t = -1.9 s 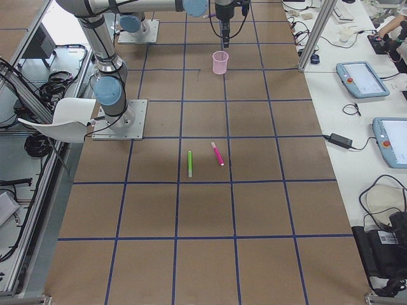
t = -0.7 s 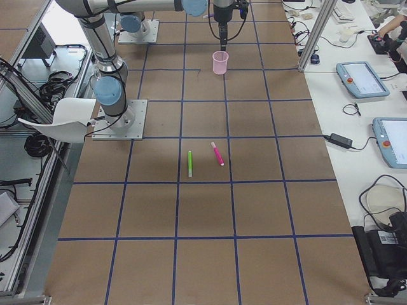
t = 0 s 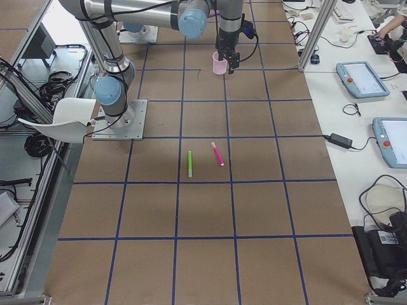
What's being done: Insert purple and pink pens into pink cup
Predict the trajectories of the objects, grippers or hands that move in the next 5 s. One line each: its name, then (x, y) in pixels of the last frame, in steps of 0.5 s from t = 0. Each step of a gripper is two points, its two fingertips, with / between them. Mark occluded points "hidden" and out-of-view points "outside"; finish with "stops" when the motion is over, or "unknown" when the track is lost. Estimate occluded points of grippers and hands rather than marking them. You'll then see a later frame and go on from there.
pink pen: (218, 154) (218, 154) (218, 154) (218, 154) (218, 154) (218, 154) (218, 154) (217, 155) (222, 147) (226, 119) (230, 87)
robot's left gripper: outside outside outside outside/(218, 3) (215, 2)/(221, 8) (215, 7)/(221, 13) (215, 10)/(222, 15) (215, 11)/(221, 16) (215, 12)/(220, 17) (216, 15)/(217, 16) (220, 11)/(221, 12)
robot's right gripper: (221, 60)/(230, 72) (218, 98)/(232, 110) (210, 137)/(229, 144) (212, 158)/(231, 155) (210, 162)/(227, 157) (210, 163)/(225, 158) (213, 163)/(222, 160) (216, 162)/(220, 161) (220, 157)/(223, 156) (232, 126)/(235, 125) (233, 95)/(237, 95)

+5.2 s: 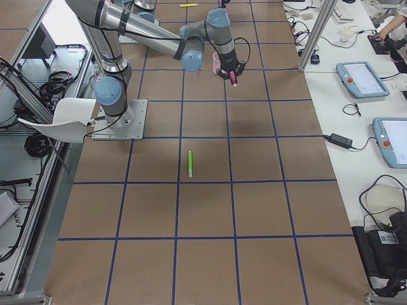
pink pen: (231, 76) (227, 56) (223, 53) (220, 51) (219, 57) (220, 59) (220, 60) stops
robot's left gripper: (222, 9)/(223, 10) (224, 4)/(226, 5) (225, 3)/(226, 4) (225, 3)/(226, 4) (225, 3)/(226, 5) (225, 4)/(226, 5) (225, 3)/(227, 5) (229, 2)/(230, 3) (237, 2)/(238, 3) (242, 3)/(243, 5) (243, 13)/(244, 14)
robot's right gripper: (233, 85)/(236, 84) (228, 64)/(231, 63) (222, 54)/(225, 54) (219, 53)/(222, 52) (218, 57)/(221, 56) (218, 60)/(221, 59) (221, 58)/(223, 57) (217, 57)/(227, 55) (225, 53)/(236, 51) (226, 50)/(240, 51) (218, 45)/(232, 52)

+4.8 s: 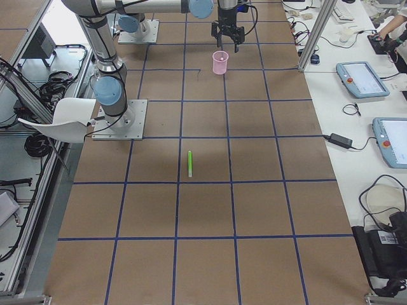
purple pen: hidden hidden hidden (226, 41) (225, 45) (225, 49) (224, 53) (223, 57) stops
robot's left gripper: (243, 7)/(244, 9) (240, 22)/(241, 23) (236, 29)/(238, 30) (235, 33)/(237, 34) (235, 39)/(236, 40) (232, 43)/(233, 45) (229, 45)/(231, 47) (228, 43)/(232, 48) (228, 37)/(234, 45) (232, 23)/(237, 32) (230, 1)/(234, 11)
robot's right gripper: (221, 48)/(236, 52) (220, 41)/(227, 50) (225, 33)/(223, 45) (228, 33)/(226, 45) stops

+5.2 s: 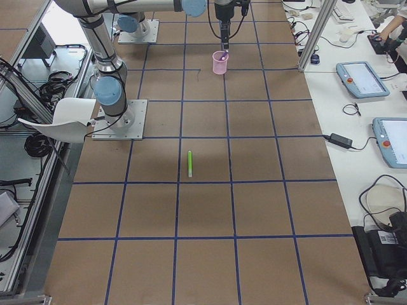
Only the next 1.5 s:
robot's left gripper: outside/(230, 6) outside/(222, 2) outside outside

